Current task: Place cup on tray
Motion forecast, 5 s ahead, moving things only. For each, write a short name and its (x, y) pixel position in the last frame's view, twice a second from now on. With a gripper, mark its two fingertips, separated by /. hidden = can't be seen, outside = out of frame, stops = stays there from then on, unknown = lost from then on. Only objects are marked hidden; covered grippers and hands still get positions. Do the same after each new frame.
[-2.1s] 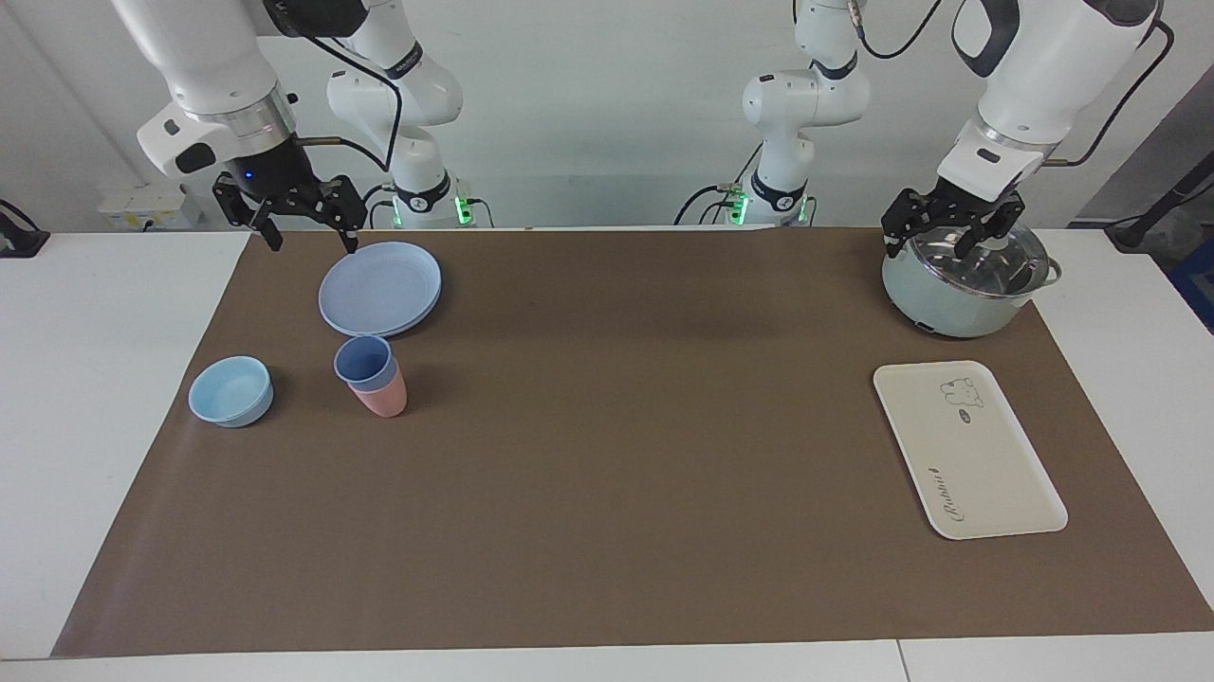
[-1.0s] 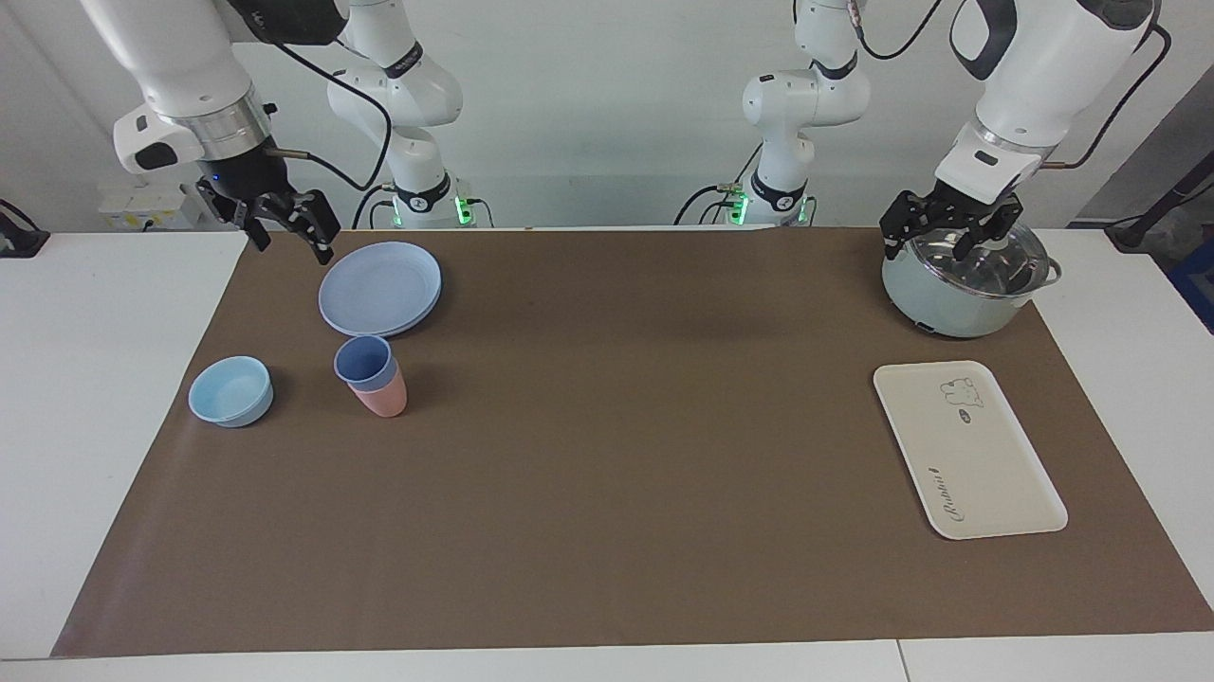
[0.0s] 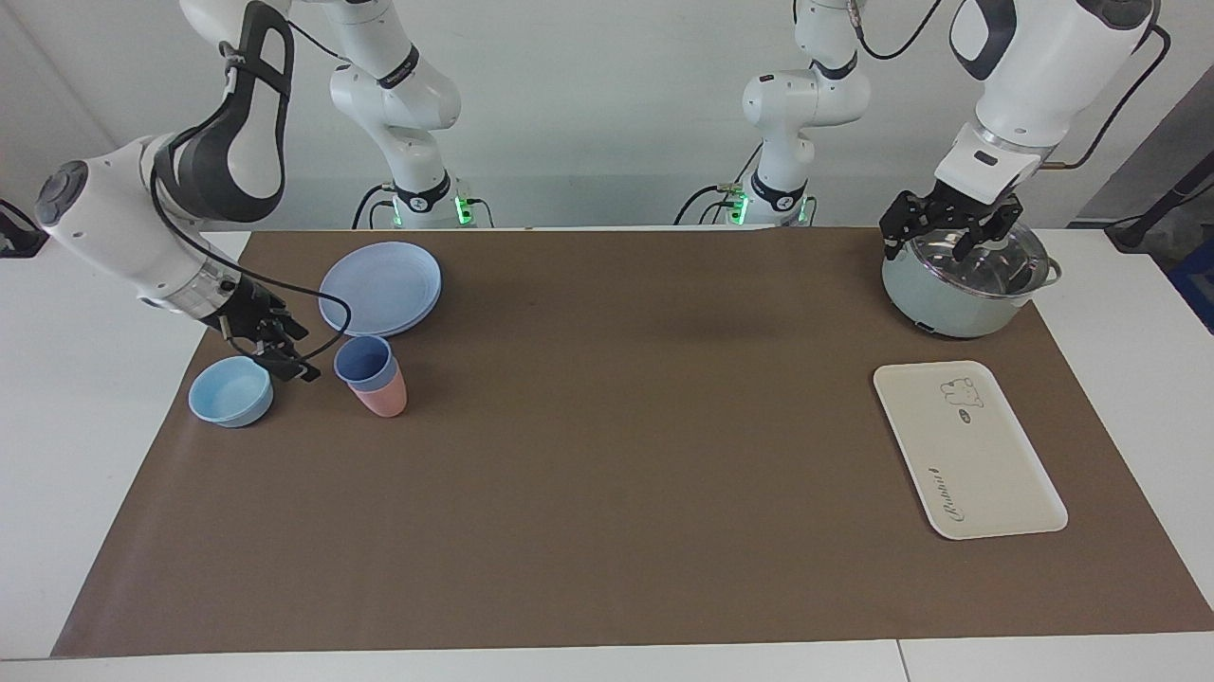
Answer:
blue cup: (370, 371) (370, 371) (370, 371) (372, 371) (387, 367) (430, 352) (504, 329) (573, 312) (601, 304) (602, 303) (605, 290)
pink cup: (377, 386) (377, 386) (377, 386) (379, 386) (393, 383) (436, 370) (506, 349) (572, 333) (599, 325) stops
robot's left gripper: (893, 254)/(957, 255) (892, 256)/(955, 256) (890, 258)/(953, 259) (889, 259)/(951, 260) (886, 259)/(949, 260) (878, 260)/(940, 261) (785, 272)/(841, 266) (643, 262)/(694, 258) (621, 298)/(666, 293) (610, 300)/(643, 297) (627, 301)/(630, 300)
robot's right gripper: (304, 337)/(315, 375) (322, 368)/(326, 409) (351, 382)/(350, 424) (378, 370)/(376, 413) (399, 367)/(398, 403) (444, 352)/(448, 386) (510, 328)/(515, 365) (585, 314)/(585, 354) (605, 304)/(606, 344) stops

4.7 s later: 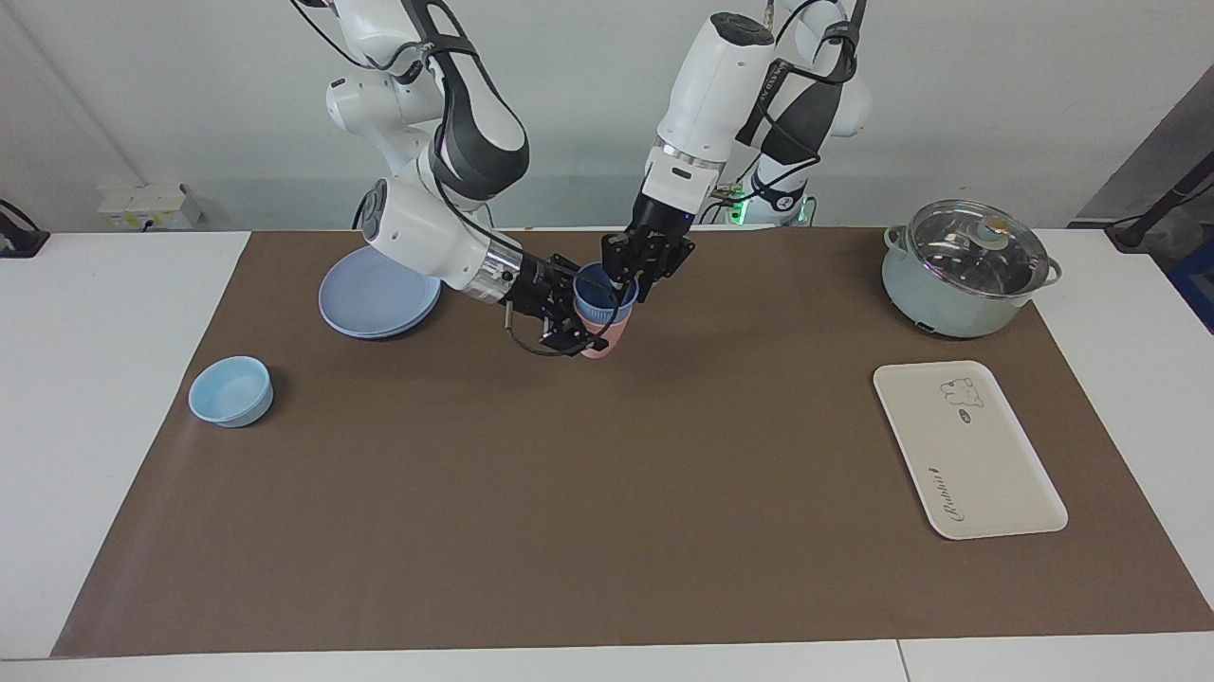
blue cup: (601, 303) (608, 281) (665, 277) (802, 313) (940, 375) (973, 401) (970, 411) stops
pink cup: (601, 324) (600, 328) (570, 339) (501, 360) (418, 382) (392, 404) stops
robot's left gripper: (620, 302)/(632, 301) (629, 288)/(633, 288) (670, 255)/(673, 255) (837, 305)/(840, 304) (974, 374)/(976, 374) (1008, 400)/(1011, 399) (991, 413)/(1000, 412) (971, 388)/(1026, 392) (920, 325)/(982, 332) (860, 288)/(922, 292) (879, 240)/(944, 243)
robot's right gripper: (603, 308)/(604, 348) (602, 310)/(602, 349) (590, 318)/(587, 359) (521, 344)/(507, 388) (435, 368)/(418, 411) (407, 393)/(392, 433) (407, 396)/(393, 436) (402, 395)/(387, 439) (360, 398)/(346, 442) (310, 366)/(331, 393) (315, 325)/(365, 334)

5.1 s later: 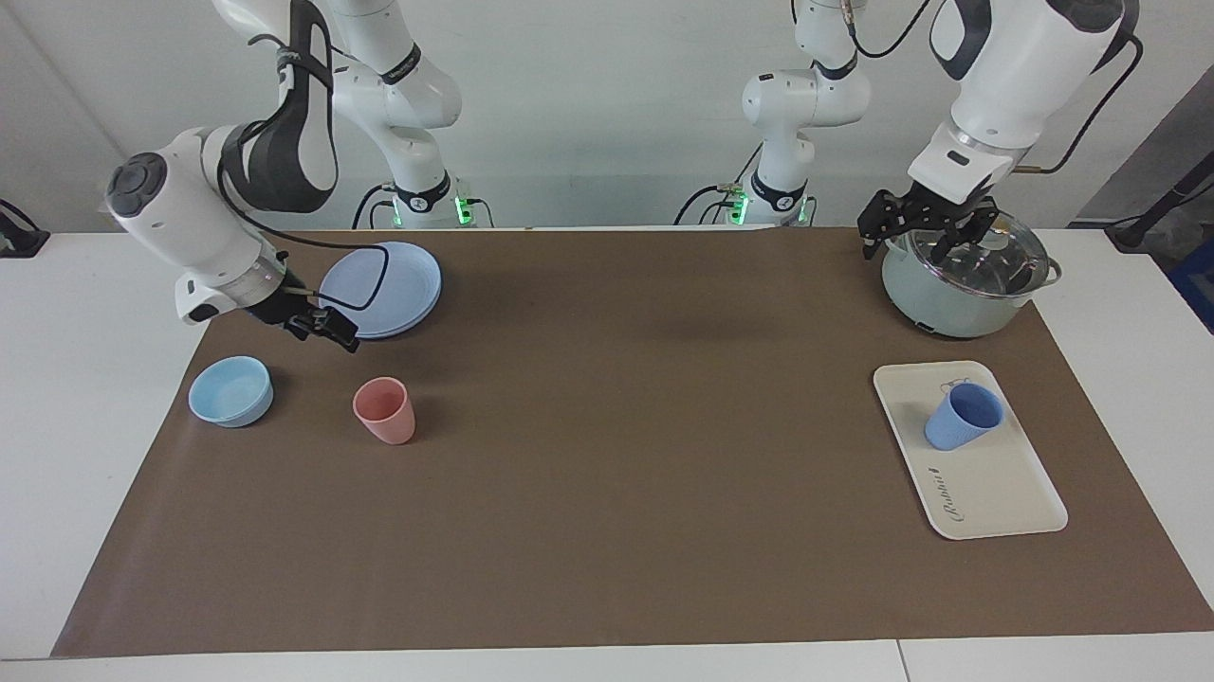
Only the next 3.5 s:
robot's right gripper: (324, 313)/(377, 320) (327, 287)/(390, 290) (297, 258)/(368, 262) (286, 258)/(357, 264) (274, 258)/(345, 264) (248, 239)/(319, 247) stops

